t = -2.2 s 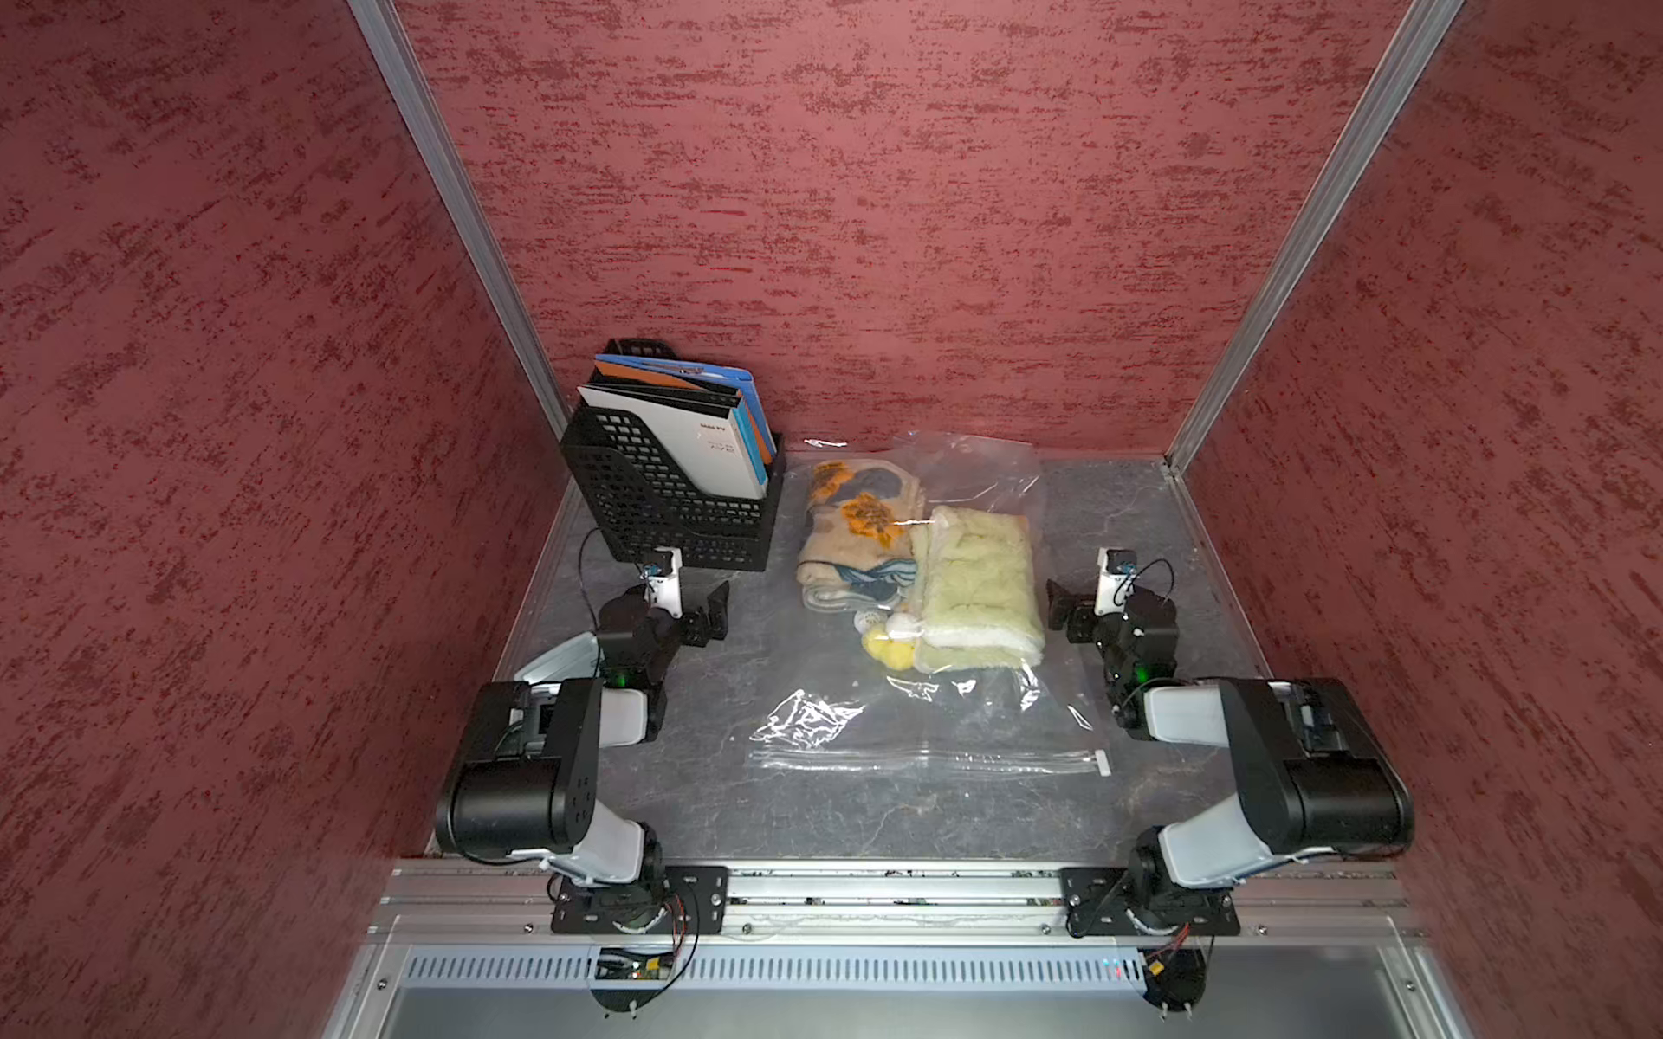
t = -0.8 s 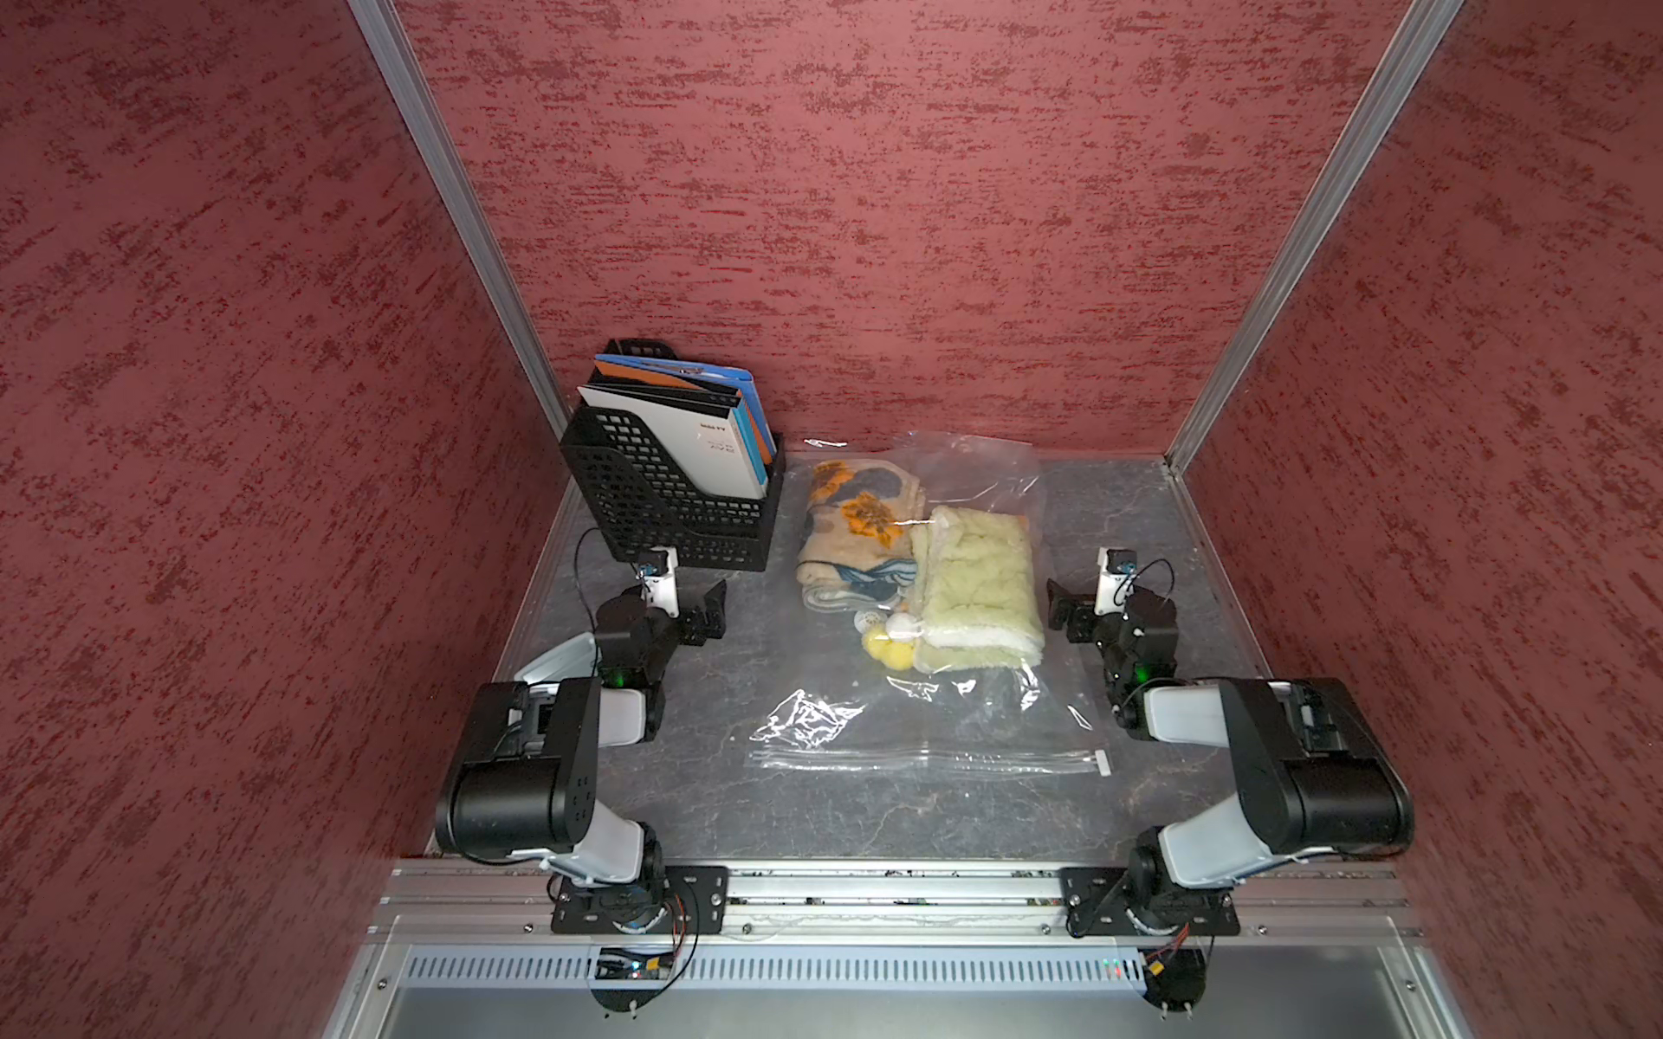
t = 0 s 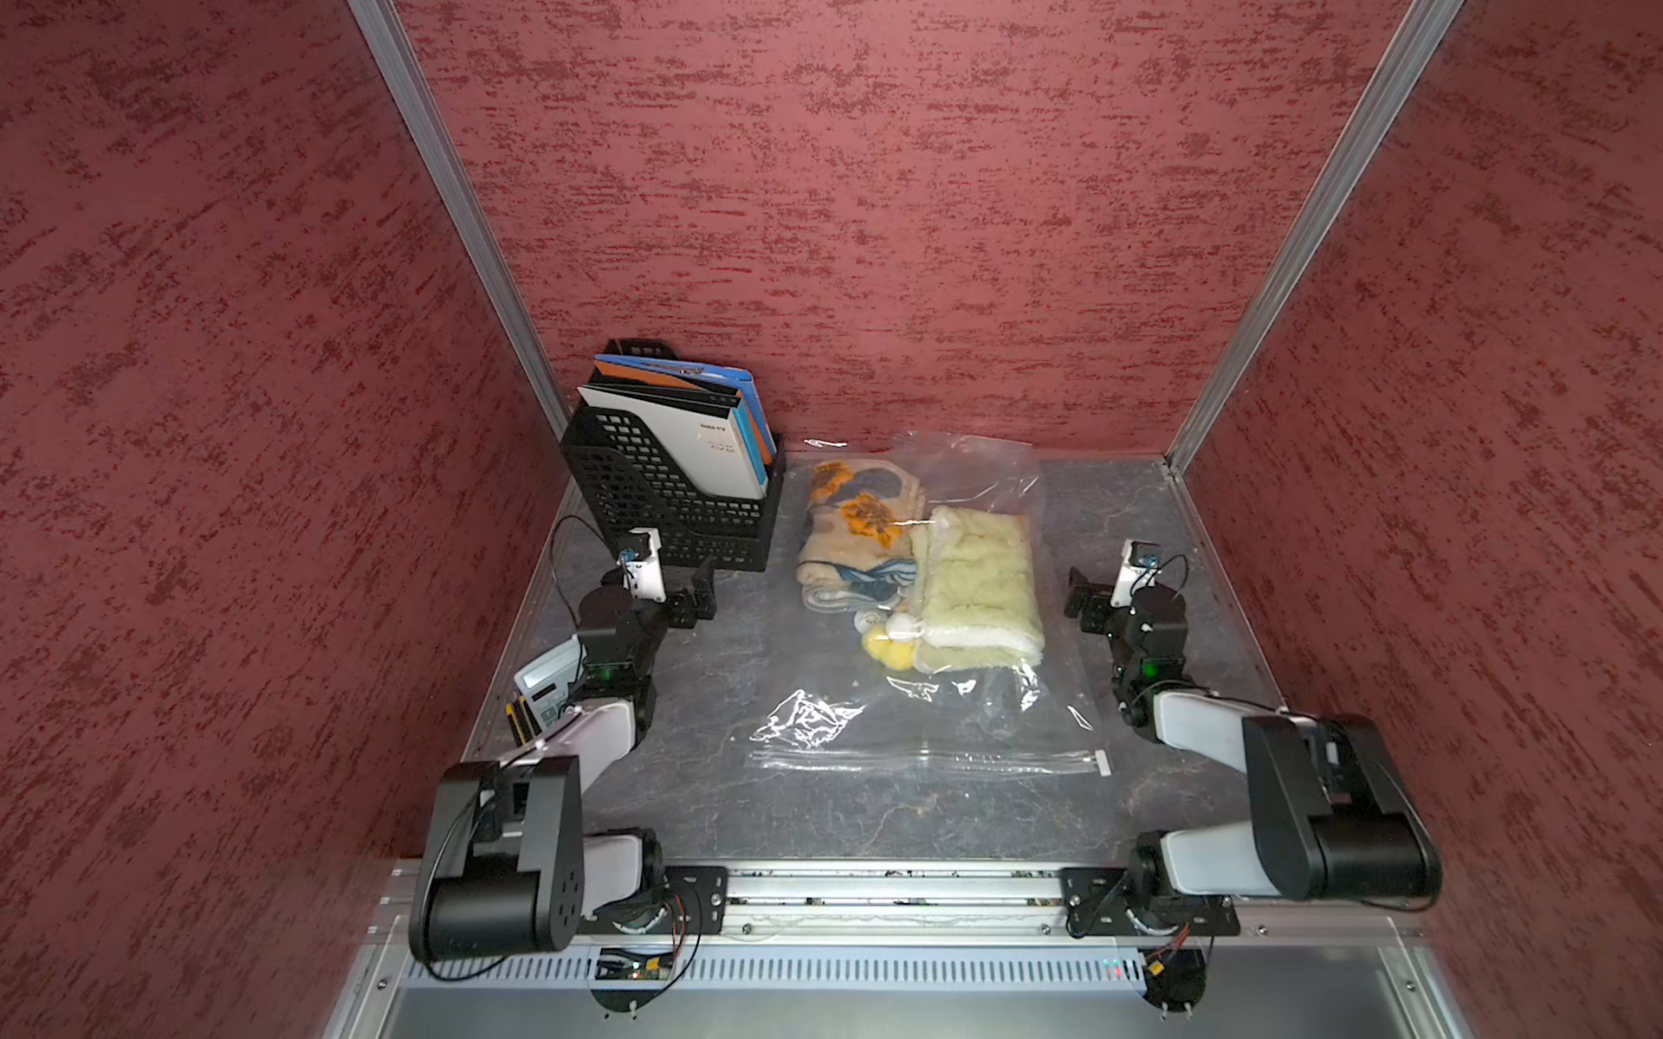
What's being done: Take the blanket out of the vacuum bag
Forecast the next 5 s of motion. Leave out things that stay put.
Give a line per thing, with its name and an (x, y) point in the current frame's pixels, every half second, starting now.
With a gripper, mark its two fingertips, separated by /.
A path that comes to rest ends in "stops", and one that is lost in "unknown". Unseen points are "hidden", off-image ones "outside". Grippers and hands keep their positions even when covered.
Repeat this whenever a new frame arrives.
clear plastic vacuum bag: (922, 616) (922, 616) (922, 616) (922, 616) (922, 616) (922, 616) (931, 612) (954, 602) stops
pale green fleece blanket: (974, 590) (974, 590) (974, 590) (974, 590) (974, 590) (974, 590) (981, 588) (999, 582) (1012, 575) stops
orange checked blanket with yellow pompoms: (961, 597) (961, 597) (961, 597) (961, 597) (961, 597) (961, 597) (969, 596) (989, 590) (1001, 583) stops
robot's left gripper: (649, 556)/(711, 560) (642, 491)/(700, 471) (697, 540)/(730, 508) (725, 539)/(772, 526) (785, 589)/(832, 589) (747, 664)/(788, 645) (791, 677)/(807, 669) (853, 667)/(859, 665) (877, 647)/(917, 641) (826, 675)/(883, 684) (922, 733)/(957, 779)
robot's right gripper: (1079, 568)/(1142, 578) (1130, 557)/(1179, 592) (1105, 568)/(1115, 575) (1080, 585)/(1092, 599) (1062, 643)/(1081, 672) (1077, 599)/(1115, 636) (1048, 523)/(1067, 547) (1047, 498)/(1066, 517) (1070, 532)/(1091, 557) (1049, 622)/(1064, 655) (1050, 648)/(1069, 688)

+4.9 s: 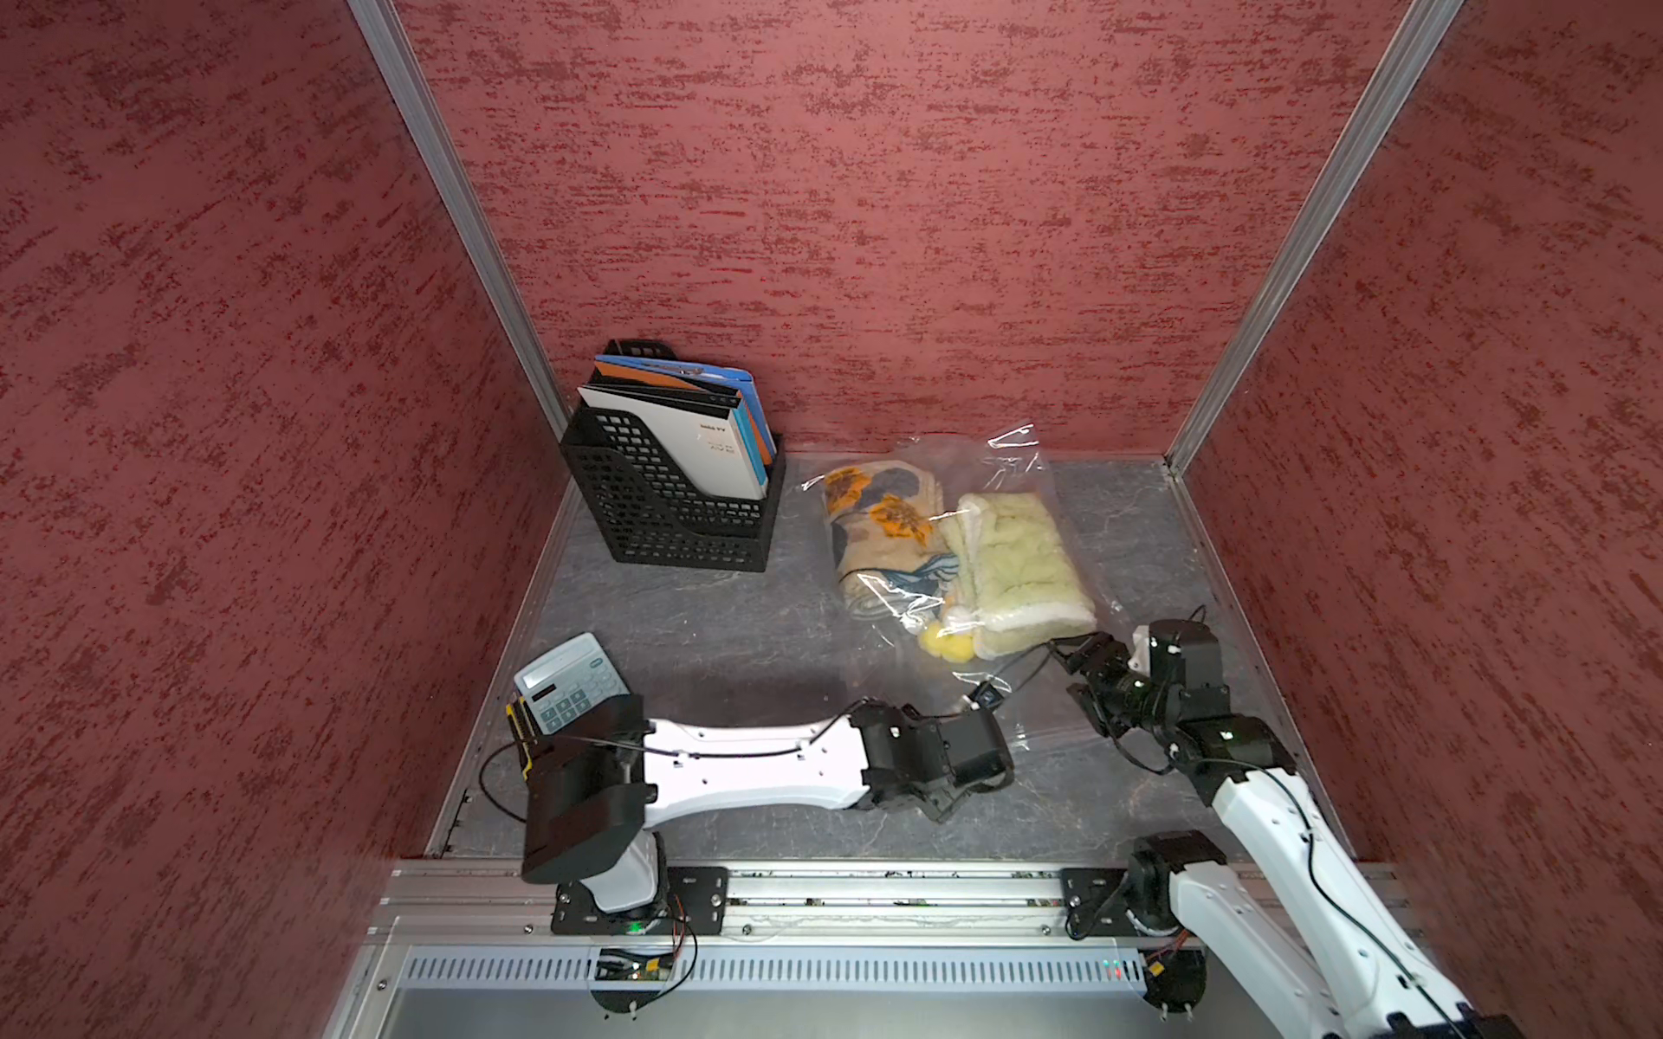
robot's left gripper: (915, 732)/(954, 777) (954, 727)/(979, 777) (962, 725)/(977, 753) (983, 706)/(984, 707) (982, 643)/(983, 644) (987, 652)/(987, 653) (986, 676)/(987, 677) (957, 692)/(1011, 750) (977, 679)/(990, 690) (983, 620)/(984, 621) (1021, 605)/(1022, 606)
robot's right gripper: (1051, 646)/(1069, 686) (1064, 671)/(1071, 715) (1067, 661)/(1072, 705) (1070, 659)/(1074, 691) (1060, 659)/(1061, 666) (1019, 660)/(1026, 689) (1025, 651)/(1029, 680) (1029, 648)/(1030, 649) (1031, 652)/(1031, 653) (1047, 639)/(1050, 655) (1016, 658)/(1022, 677)

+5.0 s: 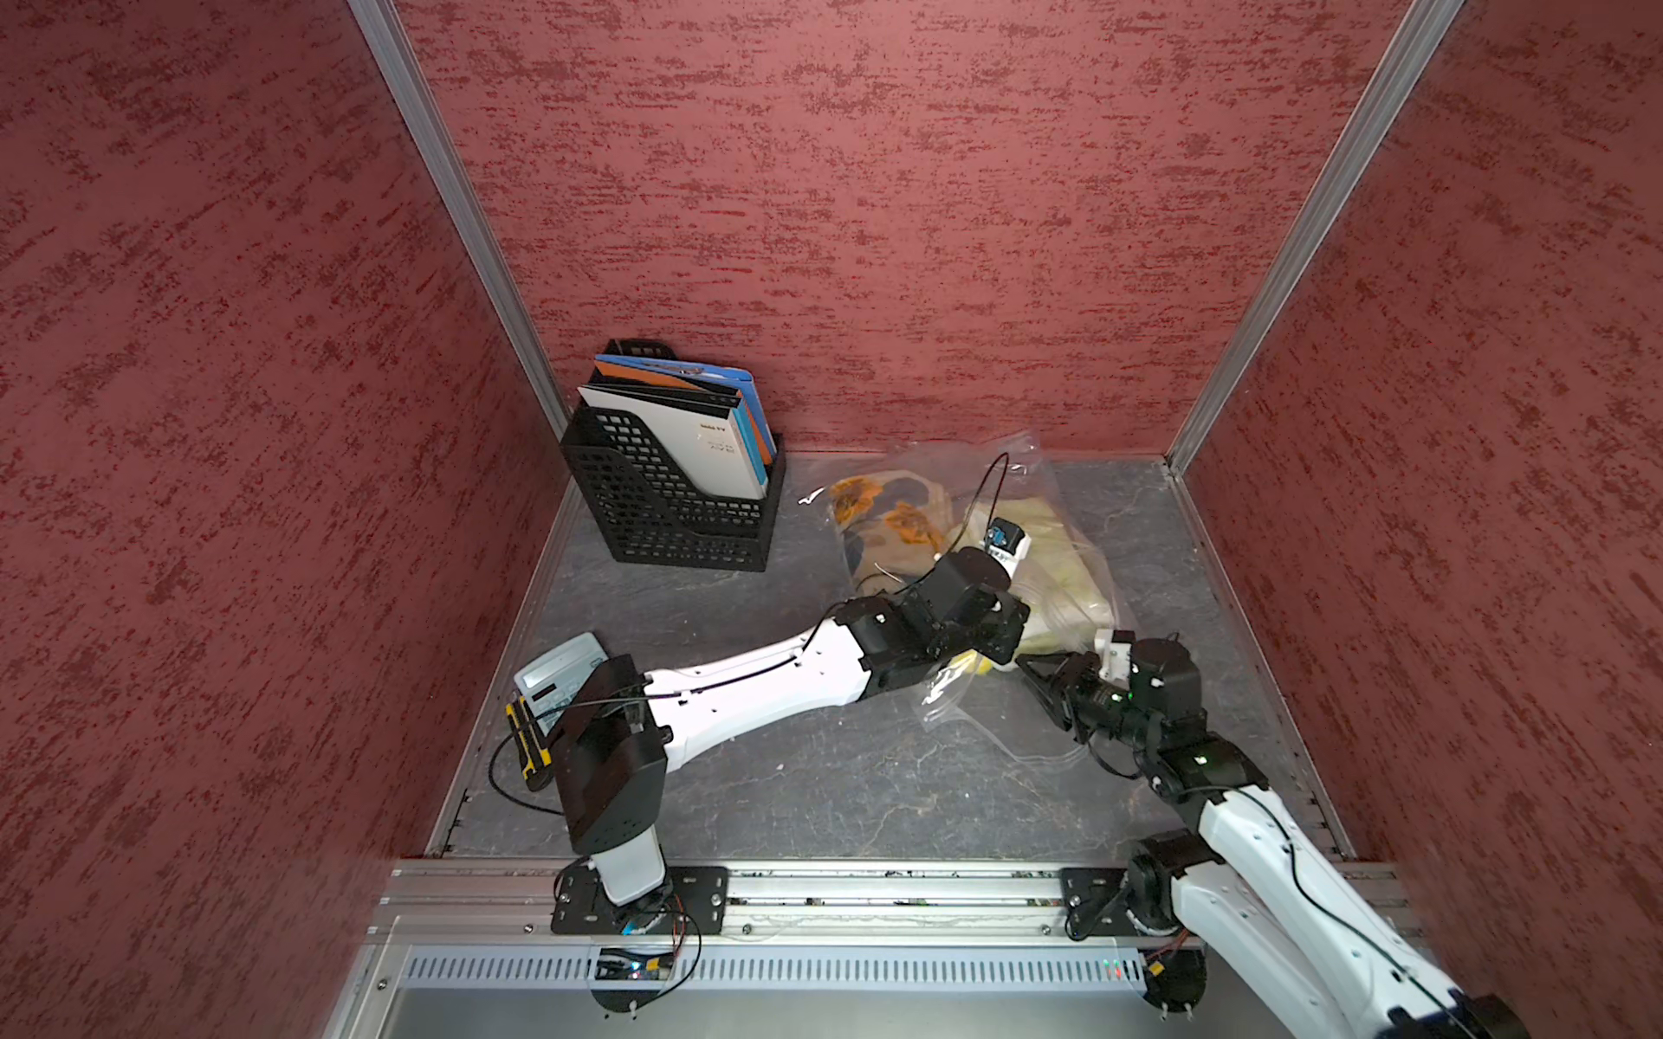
clear plastic vacuum bag: (977, 582) (980, 584) (1000, 603) (1008, 603) (1003, 600) stops
pale green fleece blanket: (1037, 579) (1042, 579) (1060, 590) (1065, 595) (1068, 600) (1068, 599) (1068, 597) (1068, 596) (1068, 614) (1068, 639) (1067, 647)
orange checked blanket with yellow pompoms: (1029, 587) (1034, 587) (1052, 595) stops
robot's left gripper: (1019, 603)/(1020, 604) (1031, 621)/(1032, 622) (1067, 660)/(1068, 661) (1081, 665)/(1082, 665) (1060, 630)/(1060, 630) (1057, 646)/(1058, 647) (1057, 649)/(1058, 649) (1047, 640)/(1048, 641) (1036, 627)/(1037, 628) (1011, 609)/(1012, 610) (1017, 614)/(1018, 615)
robot's right gripper: (1018, 660)/(1023, 677) (1024, 641)/(1037, 678) (1080, 668)/(1102, 711) (1124, 633)/(1151, 676) (1068, 652)/(1091, 700) (1066, 640)/(1079, 685) (1064, 638)/(1069, 660) (1066, 639)/(1067, 640) (1066, 656)/(1066, 657) (1055, 684)/(1062, 711) (1059, 689)/(1074, 743)

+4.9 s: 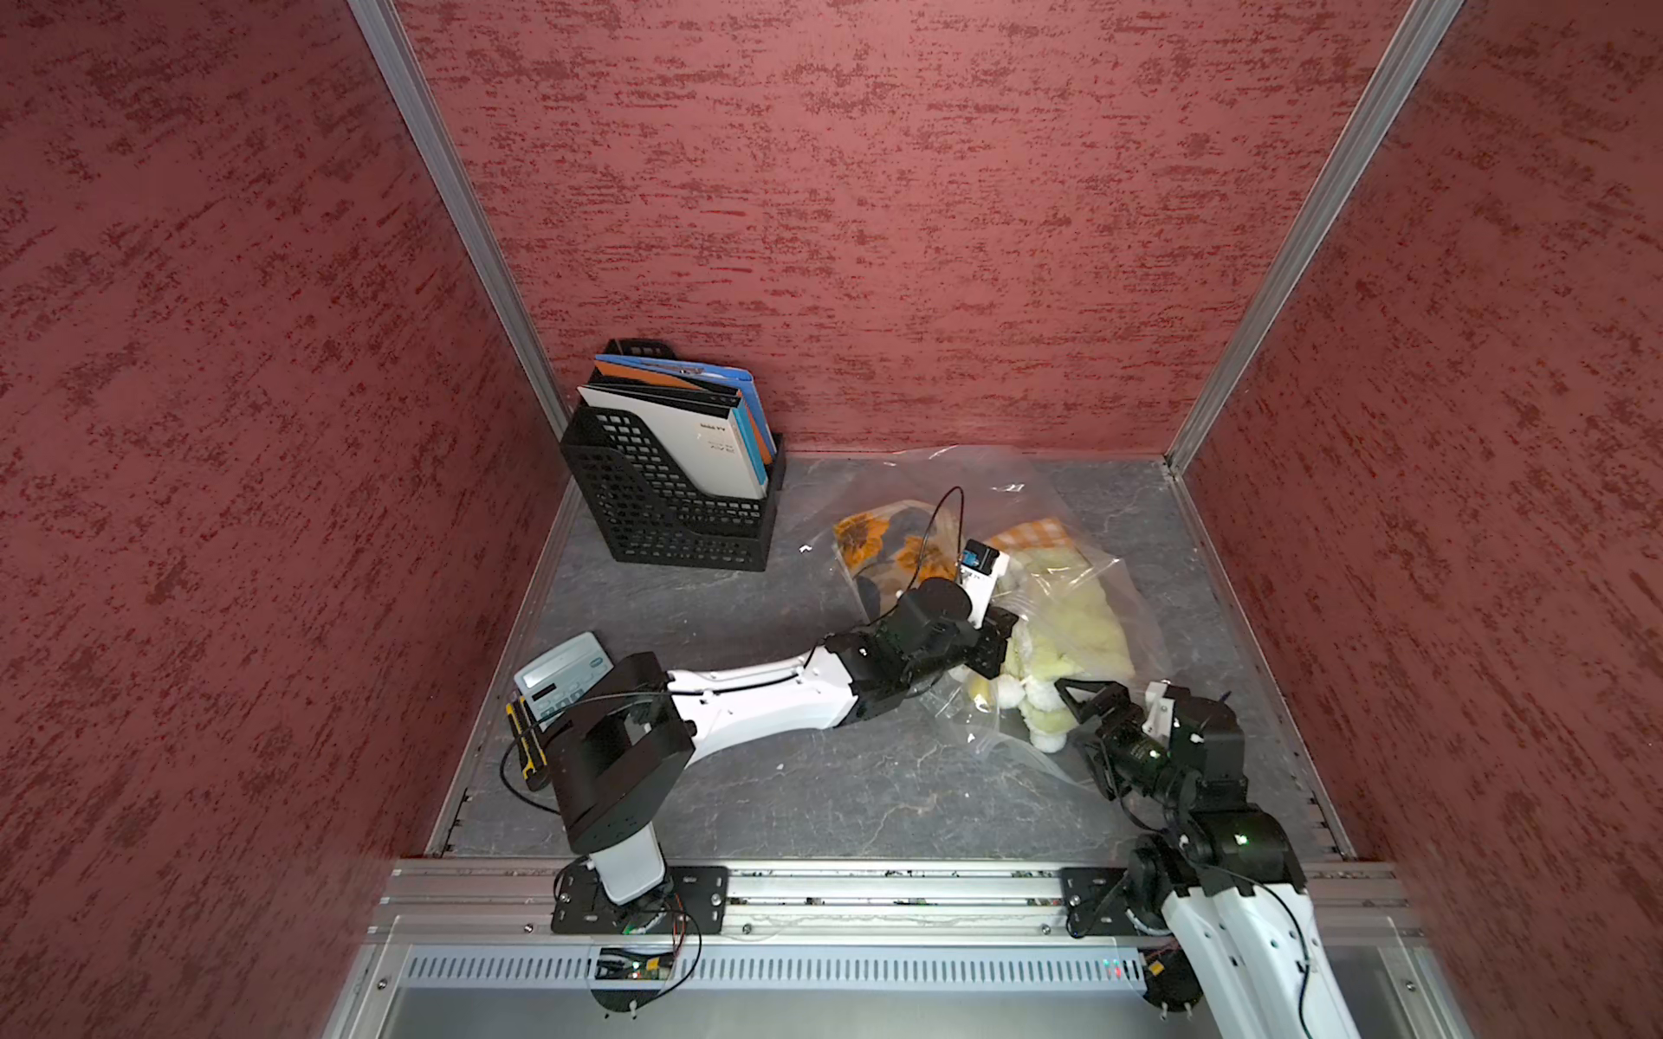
clear plastic vacuum bag: (995, 603) (993, 600) (987, 595) (988, 594) (989, 593) (990, 592) (989, 592) (984, 597) (968, 622) (958, 634) (956, 636)
pale green fleece blanket: (1068, 647) (1065, 647) (1063, 636) (1062, 639) (1061, 655) (1060, 664) (1056, 638) (1056, 580) (1074, 504) (1095, 472) (1134, 485)
orange checked blanket with yellow pompoms: (1052, 600) (1052, 600) (1047, 592) (1047, 593) (1047, 594) (1047, 595) (1043, 596) (1035, 607) (1016, 628) (1005, 636) (1003, 636)
robot's left gripper: (1016, 614)/(1017, 614) (1017, 620)/(1018, 621) (1020, 622)/(1021, 622) (1017, 625)/(1018, 625) (994, 597)/(995, 597) (990, 582)/(991, 582) (977, 580)/(978, 580) (946, 592)/(947, 592) (897, 628)/(899, 628) (875, 635)/(876, 635) (881, 638)/(882, 638)
robot's right gripper: (1059, 688)/(1075, 740) (1057, 677)/(1072, 731) (1054, 663)/(1065, 695) (1063, 666)/(1063, 667) (1066, 671)/(1066, 672) (1061, 670)/(1061, 671) (1071, 623)/(1071, 623) (1099, 541)/(1099, 541) (1092, 466)/(1092, 467) (1128, 450)/(1129, 451) (1154, 453)/(1154, 454)

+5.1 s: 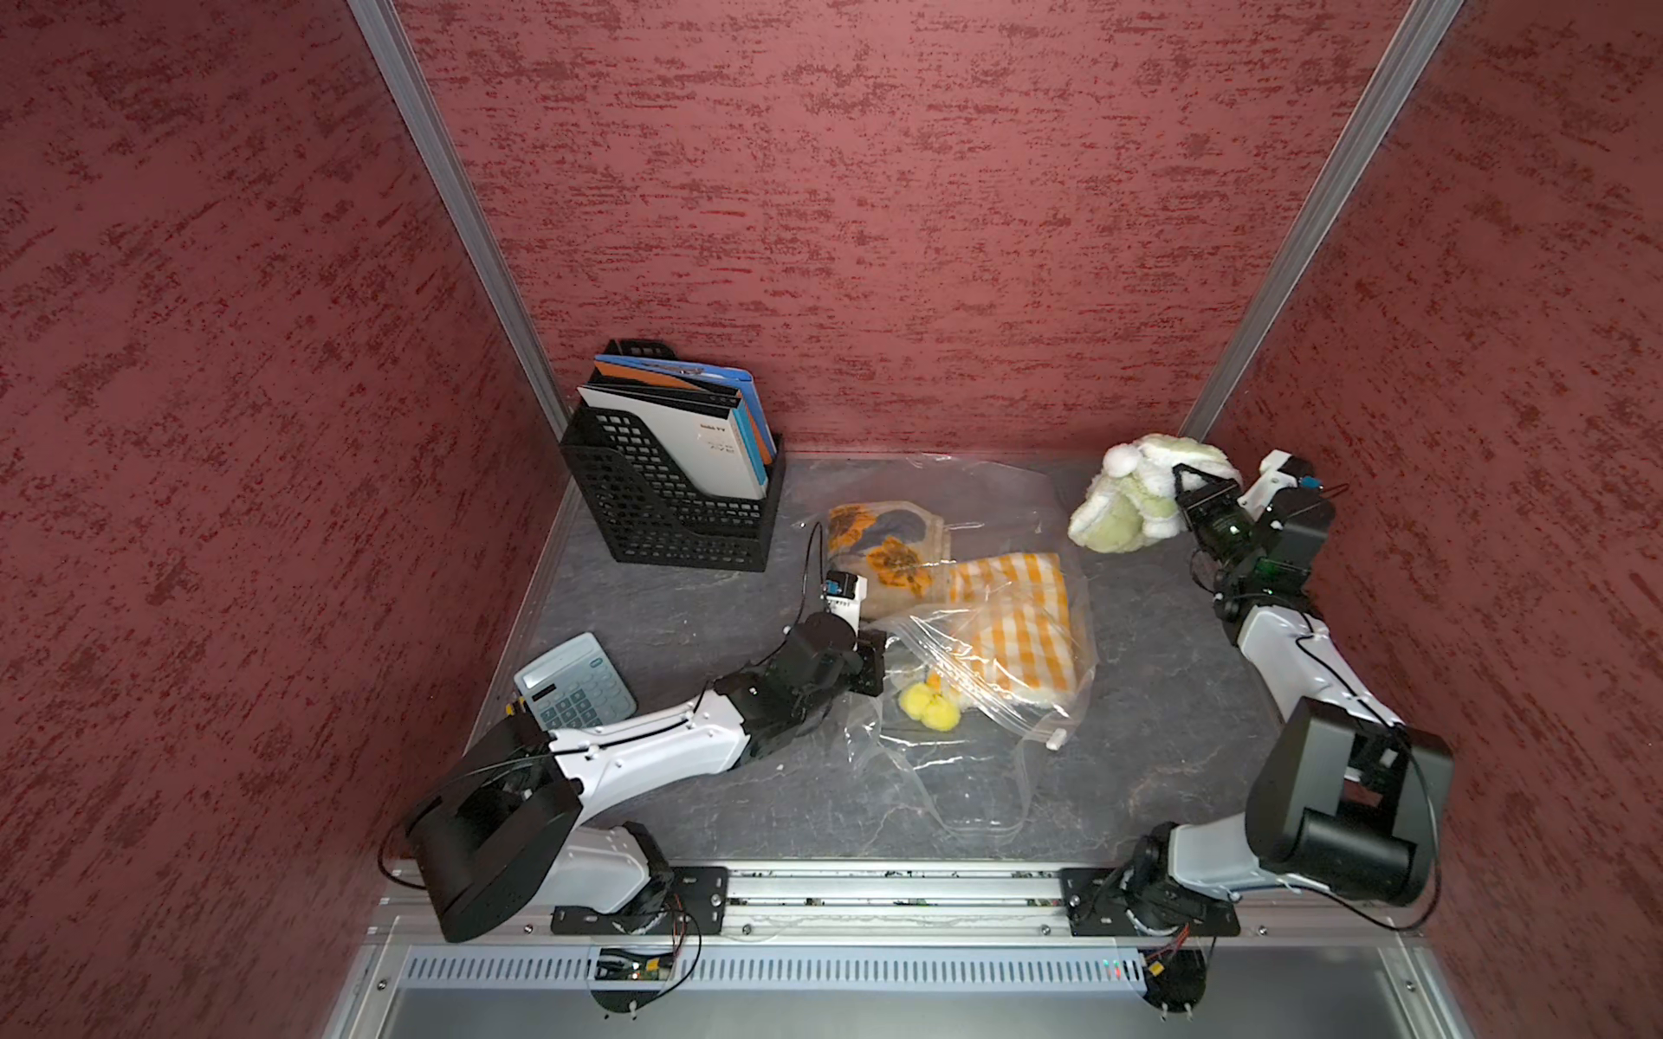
pale green fleece blanket: (1146, 491) (1151, 481) (1133, 566) (1148, 613) (1150, 626) (1149, 636) (1148, 643) (1148, 639) stops
robot's right gripper: (1183, 467)/(1183, 468) (1187, 463)/(1187, 464) (1148, 575)/(1148, 576) (1169, 633)/(1176, 673) (1131, 686)/(1142, 734) (1111, 682)/(1115, 705) (1153, 585)/(1153, 586) (1115, 596)/(1115, 597) (1120, 570)/(1122, 574) (1121, 558)/(1132, 580) (1035, 546)/(1058, 566)

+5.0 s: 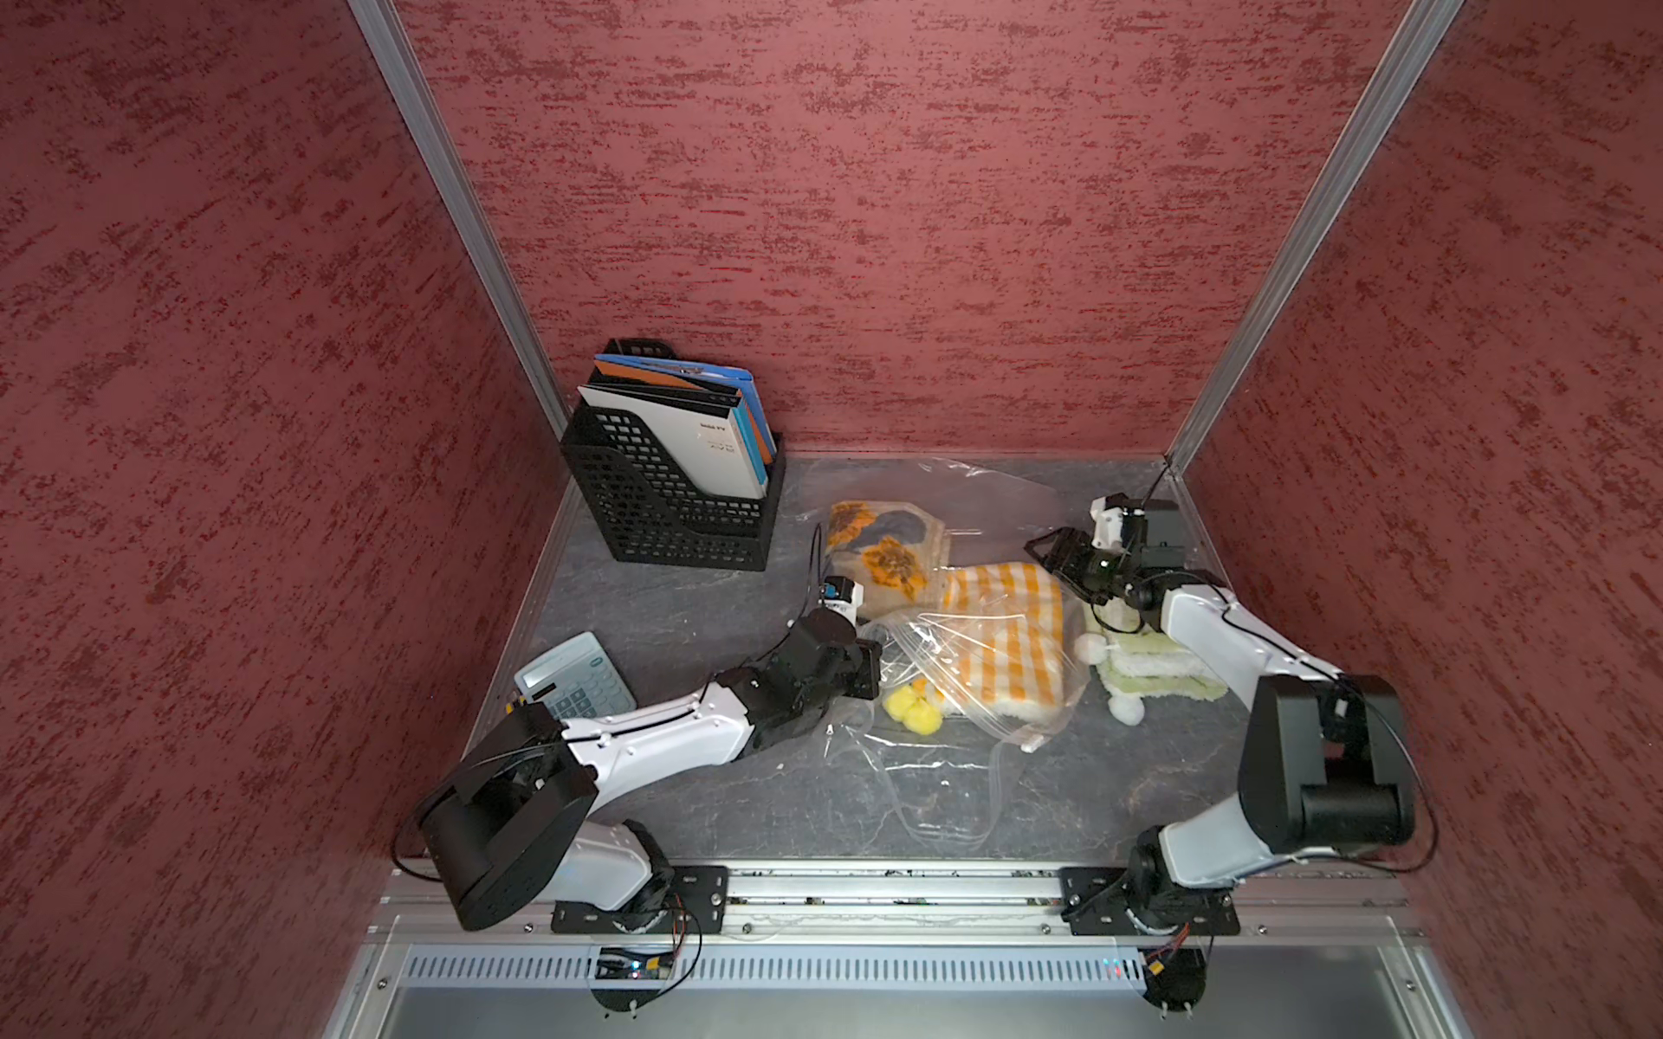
clear plastic vacuum bag: (941, 644) (941, 644) (924, 593) (931, 596) stops
orange checked blanket with yellow pompoms: (990, 644) (985, 652) (968, 608) (972, 600) (975, 597) (978, 594) (984, 589) (987, 584) (988, 584) (992, 595) (1001, 632)
beige blanket with orange flowers: (889, 564) (883, 564) (852, 542) stops
robot's left gripper: (880, 651)/(881, 651) (877, 655)/(878, 655) (865, 618)/(865, 618) (919, 600)/(920, 600) (935, 612)/(936, 612) (942, 602)/(943, 602) (953, 605)/(954, 606) (957, 614)/(958, 615) (948, 617)/(949, 618) (946, 602)/(947, 602) (947, 594)/(948, 595)
robot's right gripper: (1033, 546)/(1057, 566) (996, 571)/(1025, 586) (962, 526)/(988, 541) (1007, 522)/(1037, 540) (1017, 628)/(1020, 631) (964, 676)/(974, 686) (993, 636)/(1015, 675) (987, 614)/(1004, 649) (982, 618)/(986, 626) (995, 600)/(996, 601) (1012, 649)/(1012, 651)

